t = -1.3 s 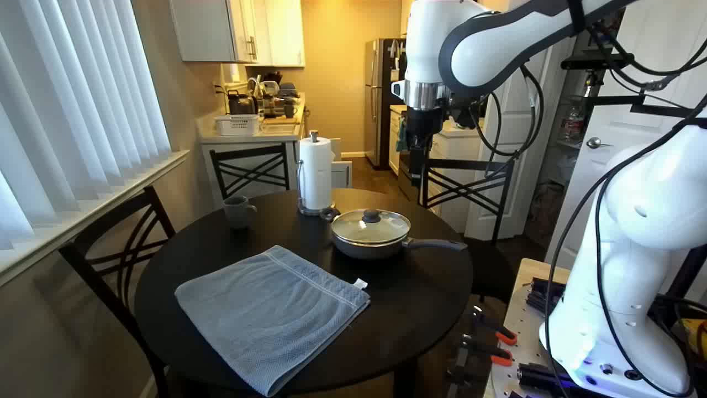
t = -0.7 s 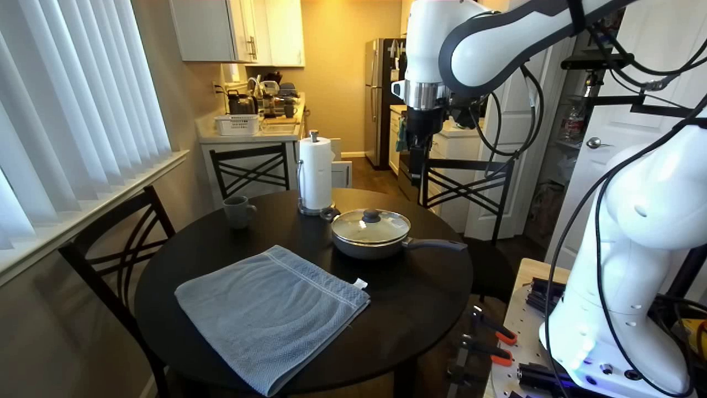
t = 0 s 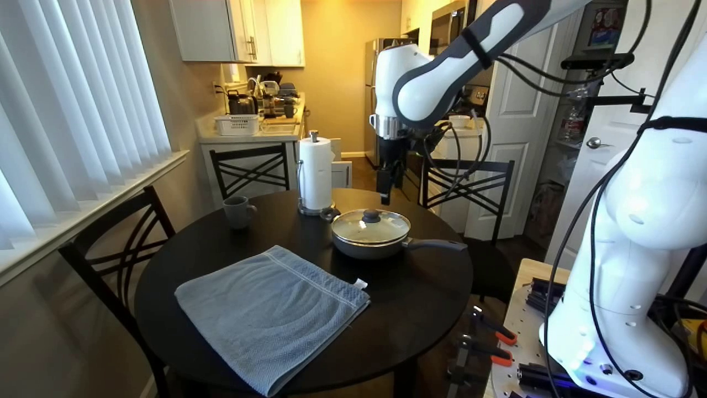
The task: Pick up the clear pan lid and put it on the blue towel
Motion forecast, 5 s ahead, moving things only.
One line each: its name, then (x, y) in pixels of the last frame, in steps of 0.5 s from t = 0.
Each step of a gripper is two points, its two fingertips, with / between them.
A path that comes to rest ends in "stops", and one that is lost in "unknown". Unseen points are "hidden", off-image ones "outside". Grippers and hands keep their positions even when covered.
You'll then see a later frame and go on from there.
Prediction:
gripper: (398, 189)/(385, 204) (392, 203)/(374, 215) (394, 207)/(372, 213) (384, 206)/(362, 213) (385, 211)/(362, 218) (390, 209)/(368, 216) (388, 215)/(364, 219) (386, 216)/(362, 219) (382, 213)/(357, 218) (387, 213)/(362, 218) (389, 215)/(364, 218)

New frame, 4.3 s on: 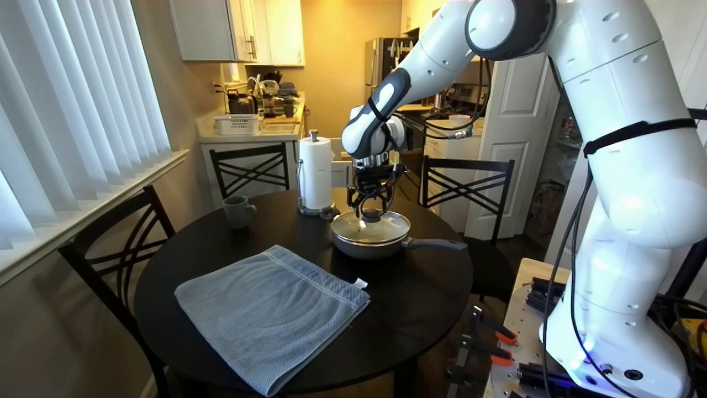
clear glass pan lid: (370, 227) (371, 226) (372, 226) (373, 226) (369, 223) (351, 220) (322, 237) (294, 268) (288, 300) (281, 302) (279, 308)
gripper: (384, 213)/(359, 217) (389, 214)/(364, 218) (385, 216)/(365, 218) (381, 216)/(366, 217) (377, 213)/(362, 214) (361, 205)/(346, 209) (324, 216)/(309, 224) (302, 245)/(287, 257) (296, 275)/(282, 291) (291, 280)/(276, 294) (286, 268)/(263, 285)

